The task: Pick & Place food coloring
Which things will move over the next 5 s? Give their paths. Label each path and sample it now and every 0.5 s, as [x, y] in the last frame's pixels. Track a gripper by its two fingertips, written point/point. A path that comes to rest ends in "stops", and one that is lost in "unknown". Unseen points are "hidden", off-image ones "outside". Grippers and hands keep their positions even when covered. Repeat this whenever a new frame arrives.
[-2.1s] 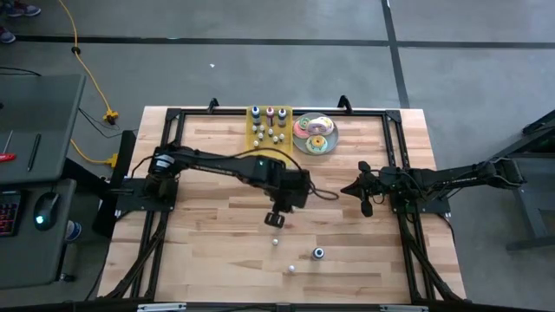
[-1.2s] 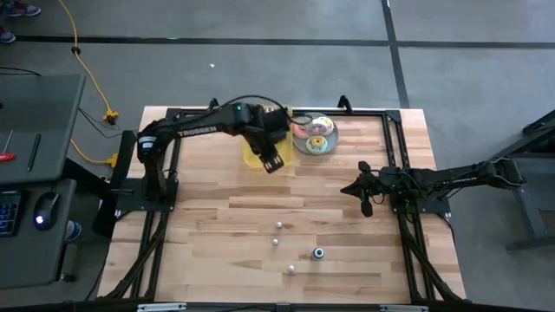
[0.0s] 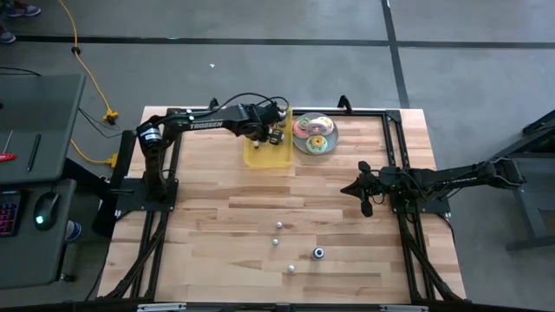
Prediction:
left gripper: [271, 136]/[267, 132] [272, 141]/[267, 137] [272, 144]/[267, 139] [272, 145]/[267, 140] [274, 145]/[266, 140] [277, 146]/[263, 135] [279, 143]/[265, 130] [276, 164]/[268, 149] [271, 197]/[271, 179] [267, 218]/[273, 200] [271, 226]/[278, 208]

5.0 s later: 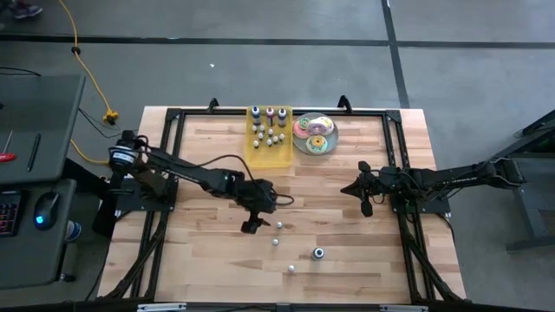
left gripper: [271, 225]/[277, 207] [275, 231]/[282, 214] [277, 230]/[283, 216] [279, 229]/[284, 217] [280, 230]/[284, 219] [278, 229]/[281, 222] [278, 227]/[281, 222] [281, 218]/[283, 213] [277, 194]/[277, 189] [268, 162]/[266, 157] [267, 154]/[264, 149]

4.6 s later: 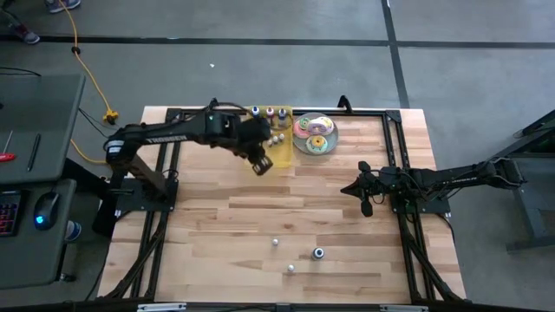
left gripper: [266, 156]/[264, 151] [267, 153]/[264, 148] [267, 150]/[264, 146] [268, 148]/[263, 144] [267, 148]/[262, 143] [265, 147]/[261, 143] [266, 147]/[261, 143] [267, 148]/[259, 141] [271, 148]/[260, 138] [272, 148]/[261, 136] [259, 167]/[254, 153]

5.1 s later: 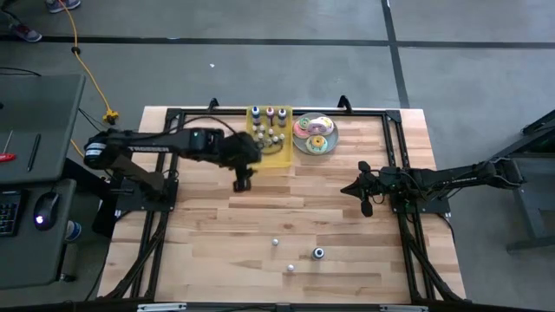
left gripper: [257, 172]/[253, 159] [264, 222]/[270, 207] [265, 251]/[275, 237] [269, 250]/[279, 236] [271, 250]/[280, 236] [274, 249]/[281, 237] [275, 248]/[280, 238] stops

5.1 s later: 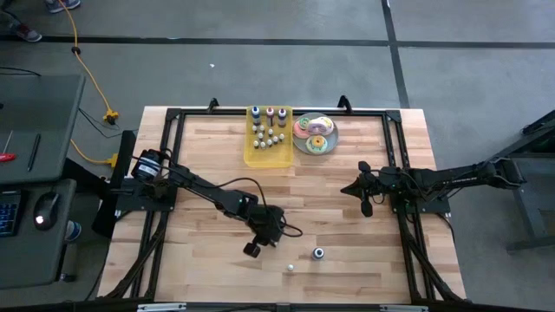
left gripper: [275, 246]/[278, 241] [271, 228]/[273, 223] [266, 210]/[267, 205] [262, 192]/[262, 187] [272, 162]/[269, 157] [283, 152]/[278, 147] stops

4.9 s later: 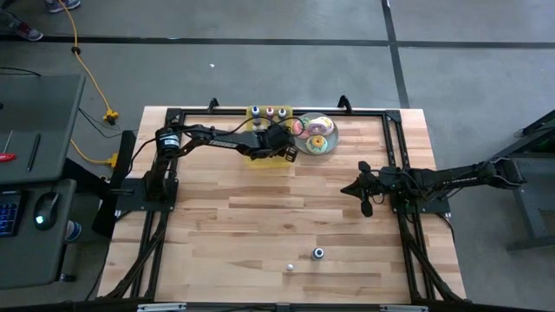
left gripper: [283, 150]/[278, 146] [284, 150]/[279, 146] [284, 150]/[279, 146] [284, 150]/[279, 146] [284, 149]/[279, 145] [287, 151]/[277, 143] [284, 157]/[276, 145] [280, 164]/[275, 148] [275, 184]/[275, 165] [271, 246]/[281, 228] [285, 264]/[295, 248]

